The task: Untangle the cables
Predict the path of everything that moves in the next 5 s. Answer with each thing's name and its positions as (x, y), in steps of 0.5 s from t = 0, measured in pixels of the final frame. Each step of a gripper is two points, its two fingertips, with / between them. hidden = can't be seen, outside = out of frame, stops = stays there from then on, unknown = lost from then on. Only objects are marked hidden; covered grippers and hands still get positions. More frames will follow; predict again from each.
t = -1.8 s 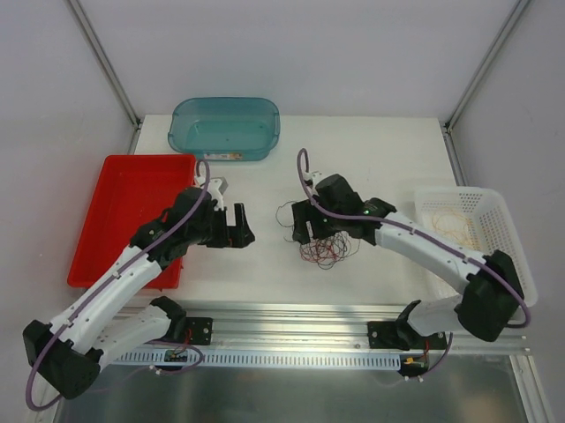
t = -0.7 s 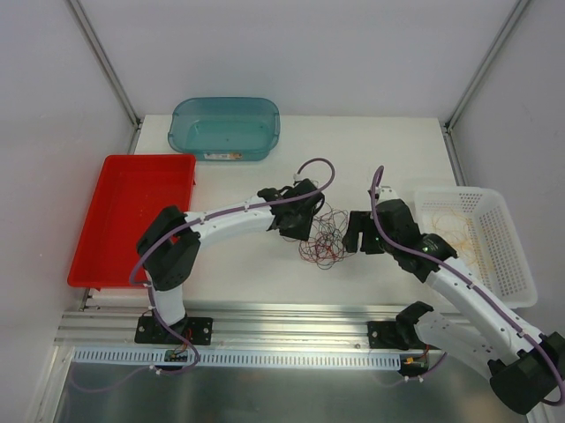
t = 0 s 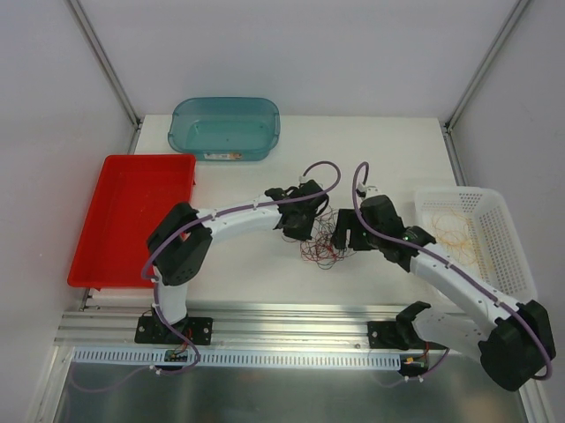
black cable bundle: (320, 236) (330, 231) (347, 228) (351, 229) (356, 231) (353, 226) (366, 187) (335, 229) (336, 235) stops
thin red cable: (322, 244) (327, 232) (311, 213) (285, 203) (269, 196) (252, 191) (230, 170) (252, 229) (261, 232) (262, 226) (262, 226)
thin red cable: (324, 246) (337, 238) (356, 232) (360, 232) (365, 233) (363, 227) (373, 181) (340, 233) (337, 241) stops
thin red cable: (325, 248) (339, 239) (359, 233) (363, 233) (369, 234) (367, 228) (377, 183) (345, 234) (344, 242) stops
robot's left gripper: (303, 239)/(304, 239) (294, 211)/(295, 211) (197, 140)/(198, 140) (134, 133)/(136, 132) (65, 107)/(67, 106) (7, 112)/(9, 111) (30, 134)/(32, 134) (168, 182)/(170, 182) (213, 208)/(243, 215) (264, 242)/(290, 238) (286, 252)/(302, 242)
robot's right gripper: (332, 239)/(354, 239) (349, 243)/(349, 243) (378, 238)/(378, 238) (381, 240)/(381, 240) (389, 241)/(389, 241) (387, 231)/(387, 231) (398, 182)/(398, 182) (358, 225)/(358, 225) (358, 235)/(358, 235) (358, 237)/(358, 237) (355, 241)/(355, 241)

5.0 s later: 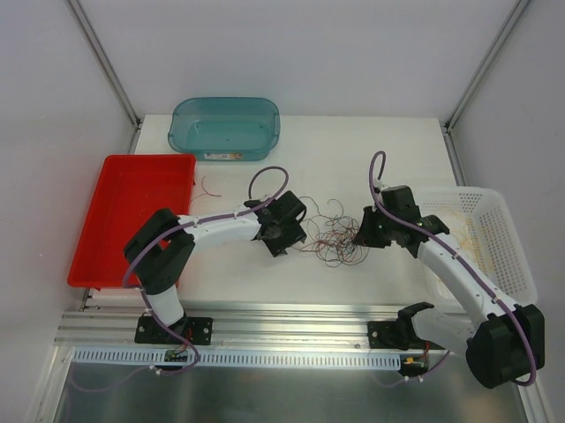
black cable bundle: (335, 238) (336, 238) (338, 239) (344, 237) (346, 239) (352, 238) (355, 238) (355, 239) (351, 240) stops
thin red cable: (262, 226) (262, 226) (262, 225) (254, 218) (204, 182) (176, 180) (158, 183) (157, 198) (162, 210) stops
thin red cable: (335, 243) (335, 243) (334, 244) (322, 232) (271, 210) (251, 212) (239, 216) (242, 229) (246, 248) (244, 261) (243, 267)
thin red cable: (342, 245) (342, 245) (344, 245) (351, 243) (352, 247) (358, 243) (363, 241) (363, 241) (358, 243) stops
robot's left gripper: (287, 252)/(302, 242) (294, 252)/(300, 247) (285, 249)/(286, 248) (225, 210)/(226, 209) (154, 148)/(156, 147) (80, 112)/(81, 112) (34, 132)/(36, 131) (76, 175)/(78, 175) (115, 222)/(142, 207) (203, 227)/(232, 213) (273, 253)/(299, 244)
robot's right gripper: (355, 241)/(355, 241) (355, 240)/(355, 240) (362, 240)/(362, 240) (377, 241)/(377, 241) (385, 241)/(385, 241) (387, 242)/(387, 242) (391, 242)/(391, 242) (390, 242)/(390, 242) (380, 244)/(380, 244) (377, 242)/(377, 242) (375, 242)/(375, 242)

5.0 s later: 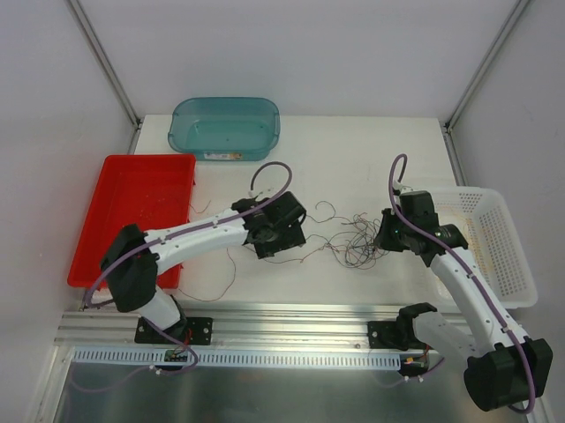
thin red cable: (243, 267) (243, 268) (243, 269) (243, 269) (234, 257) (161, 194) (69, 173) (93, 213) (116, 219) (127, 220) (130, 222)
thin red cable: (358, 244) (357, 247) (357, 248) (357, 248) (355, 252) stops
robot's left gripper: (273, 253)/(299, 244) (288, 266)/(301, 261) (278, 269)/(298, 260) (285, 271)/(299, 263) (270, 253)/(271, 253) (145, 132)/(146, 131) (87, 146)/(88, 146) (140, 195)/(141, 194) (167, 179)/(168, 179) (136, 194)/(138, 194) (115, 211)/(130, 205)

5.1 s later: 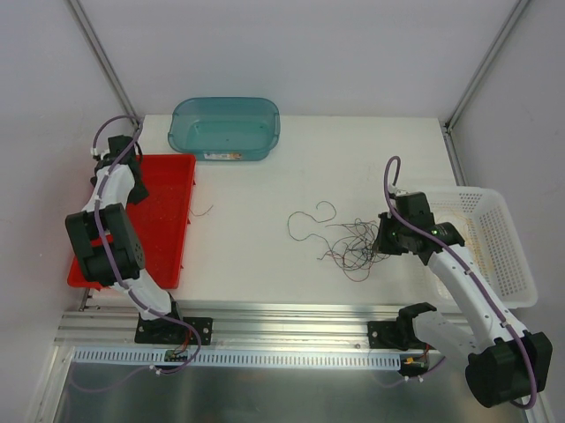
black cable bundle: (348, 242) (346, 242) (344, 243) (342, 243) (342, 243) (342, 243) (342, 243) (342, 243) (342, 243) (337, 245) (300, 242)
thin red cable: (162, 211) (162, 211) (162, 211) (162, 211) (162, 211) (162, 211) (157, 211) (151, 209) (144, 208) stops
thin red cable: (353, 256) (352, 255) (350, 255) (347, 255) (346, 255) (346, 255) (346, 255) (347, 255) (347, 255) (341, 256) (294, 251)
robot's left gripper: (112, 211)/(134, 203) (164, 215)/(188, 198) (194, 237)/(205, 221) (194, 229)/(201, 214) (194, 223)/(200, 210) (195, 218)/(197, 213) (199, 218)/(200, 216) (183, 194)/(184, 193) (144, 217)/(146, 216) (126, 223)/(154, 212) (154, 204)/(185, 191)
robot's right gripper: (374, 247)/(374, 247) (371, 245)/(371, 245) (367, 249)/(367, 249) (364, 247)/(364, 247) (363, 249)/(363, 249) (363, 249)/(363, 249) (363, 250)/(363, 250) (363, 251)/(363, 251) (366, 248)/(366, 248) (357, 249)/(357, 249) (309, 234)/(316, 232)

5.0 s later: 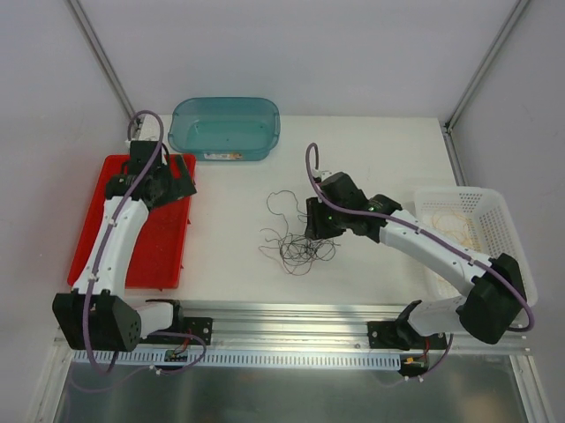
black cable bundle: (297, 242) (298, 241) (300, 240) (301, 240) (301, 241) (307, 238) (319, 232) (338, 230) (320, 231) (322, 237) (324, 239)
thin red cable: (290, 252) (289, 253) (289, 255) (289, 256) (289, 256) (282, 250) (271, 241) (237, 222) (183, 211) (231, 233) (248, 249)
robot's left gripper: (159, 203)/(191, 191) (237, 233)/(266, 230) (268, 262)/(291, 269) (277, 274)/(278, 274) (279, 265)/(280, 265) (273, 260)/(274, 260) (215, 232)/(216, 232) (147, 203)/(149, 203) (93, 177)/(95, 176) (195, 206)/(196, 206) (222, 249)/(229, 249)
robot's right gripper: (307, 234)/(316, 232) (315, 234)/(333, 231) (328, 246)/(346, 245) (327, 240)/(344, 242) (312, 235)/(329, 237) (303, 243)/(317, 244) (340, 224)/(340, 224) (405, 183)/(405, 183) (407, 183)/(407, 183) (381, 217)/(381, 217) (355, 240)/(361, 240)

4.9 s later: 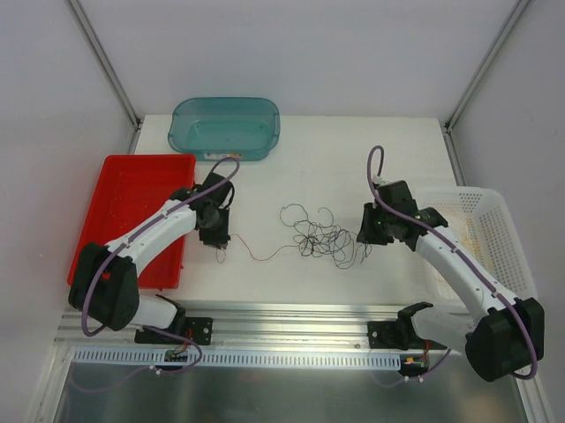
black cable bundle: (324, 239) (326, 240) (326, 240) (324, 241) (321, 243) (316, 245) (356, 235) stops
thin red cable: (249, 249) (243, 249) (243, 249) (242, 252) (241, 257) (239, 257) (225, 230) (220, 212) (189, 209) (178, 221) (178, 221)
robot's left gripper: (221, 246)/(226, 246) (229, 231)/(255, 238) (274, 238)/(288, 252) (290, 255)/(291, 255) (290, 252)/(290, 253) (283, 236)/(284, 237) (234, 189)/(235, 189) (208, 146)/(209, 146) (121, 132)/(122, 132) (129, 220)/(134, 216) (119, 228)/(144, 204)
robot's right gripper: (358, 239)/(362, 239) (344, 235)/(370, 235) (344, 233)/(373, 233) (337, 238)/(364, 241) (314, 240)/(339, 244) (323, 243)/(323, 243) (370, 225)/(370, 225) (356, 224)/(381, 230) (358, 227)/(387, 232) (353, 233)/(381, 237) (353, 236)/(381, 239)

